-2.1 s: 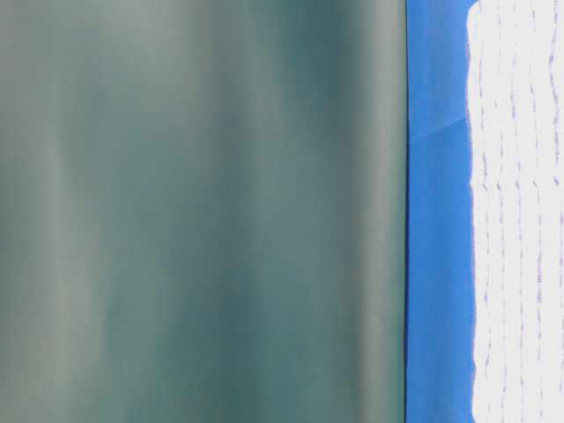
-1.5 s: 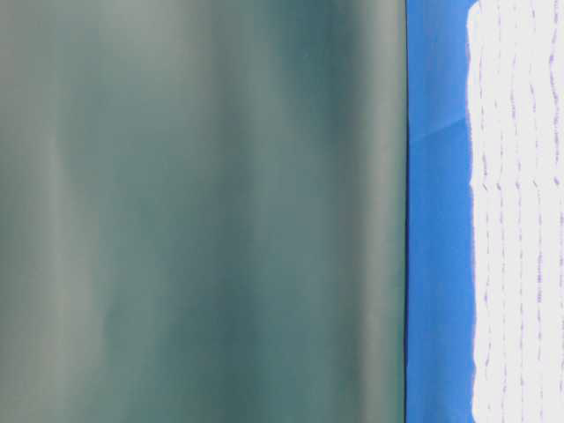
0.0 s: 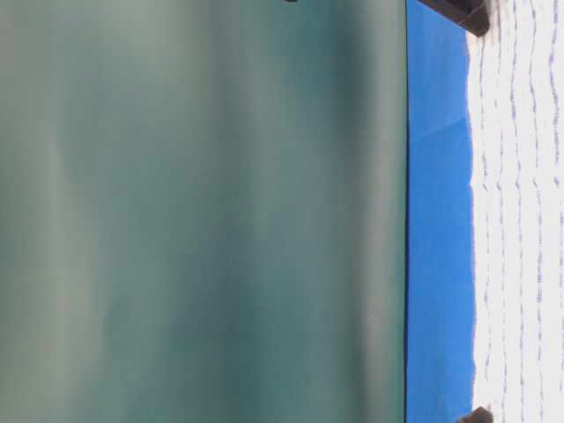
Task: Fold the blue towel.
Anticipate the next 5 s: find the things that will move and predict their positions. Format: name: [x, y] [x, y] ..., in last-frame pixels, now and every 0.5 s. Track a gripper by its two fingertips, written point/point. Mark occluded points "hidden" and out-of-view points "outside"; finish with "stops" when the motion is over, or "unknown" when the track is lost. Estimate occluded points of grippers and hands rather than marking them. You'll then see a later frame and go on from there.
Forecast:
white towel with blue stripes: [520, 211] [519, 211] [515, 211] [504, 210] [489, 211] [514, 208] [555, 203] stops
robot's left gripper: outside/[480, 413] [477, 401]/[481, 399] [476, 403]/[480, 400] [449, 409]/[453, 408] outside outside outside outside outside outside outside
robot's right gripper: [479, 30]/[466, 13] [478, 23]/[475, 20] [472, 22]/[469, 19] [438, 20]/[436, 17] [424, 6]/[423, 4] outside outside outside outside outside outside

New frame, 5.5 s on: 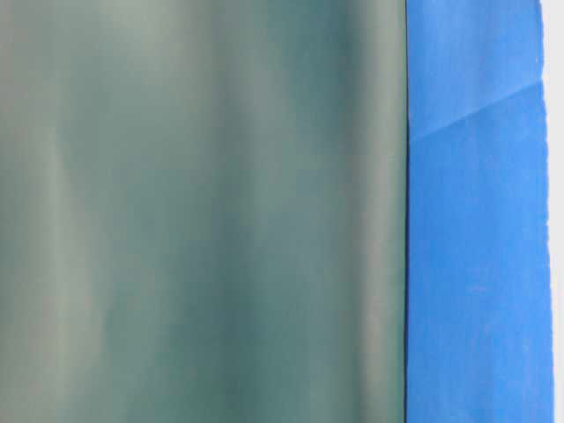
white towel with blue stripes: [556, 198] [539, 205] [522, 211] [509, 207] [503, 182] [497, 156] [496, 139] [501, 133] [511, 186] [511, 211] [511, 231]
robot's left gripper: outside outside outside outside [384, 389]/[383, 392] [367, 224]/[365, 224] [359, 63]/[357, 59] [407, 77]/[407, 73] [456, 189]/[457, 188] [485, 227]/[490, 227] [432, 331]/[428, 356]
robot's right gripper: outside outside outside [415, 2]/[415, 2] [343, 92]/[343, 91] [315, 152]/[315, 150] [308, 151]/[308, 149] [322, 165]/[321, 163] [355, 230]/[354, 228] [371, 240]/[366, 228] [376, 235]/[363, 204]

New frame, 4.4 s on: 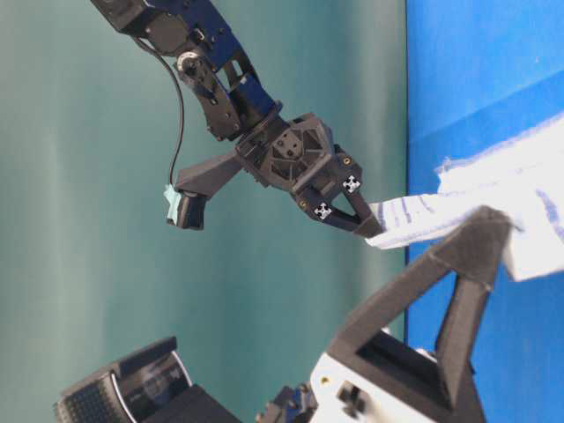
white towel with blue stripes: [511, 207] [511, 231] [511, 231] [511, 231] [511, 231] [511, 231] [510, 231] [508, 231] [500, 228] [492, 228] [495, 229]
robot's left gripper: [481, 224]/[483, 224] [452, 311]/[453, 333] [348, 358]/[345, 360] [340, 355]/[340, 351] [345, 316]/[357, 292] [405, 309]/[422, 279] [431, 298]/[439, 286] [433, 284]/[436, 280] [400, 277]/[402, 274] [392, 275]/[395, 272] [386, 303]/[387, 302]
robot's right gripper: [370, 236]/[368, 231] [379, 244]/[366, 212] [343, 178]/[334, 149] [340, 153]/[332, 124] [368, 170]/[358, 135] [423, 189]/[412, 148] [445, 184]/[438, 156] [446, 176]/[444, 171] [422, 173]/[421, 168] [412, 173]/[411, 168] [423, 159]/[422, 154]

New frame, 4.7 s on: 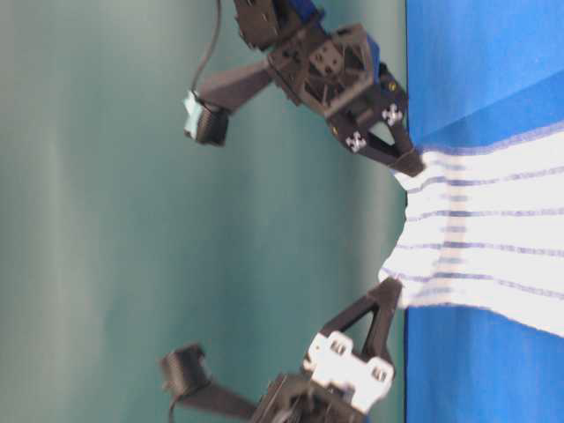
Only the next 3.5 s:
white towel with blue stripes: [489, 229] [500, 229] [527, 229] [534, 230] [542, 231] stops
robot's left gripper: [387, 285]/[389, 282] [415, 309]/[417, 309] [508, 330]/[513, 333] [562, 336]/outside outside outside [433, 398]/outside outside
robot's right gripper: [410, 171]/[409, 166] [447, 150]/[446, 146] [486, 137]/[484, 134] [547, 124]/[544, 121] outside/[561, 124] outside/[556, 117] [437, 96]/[424, 89] outside

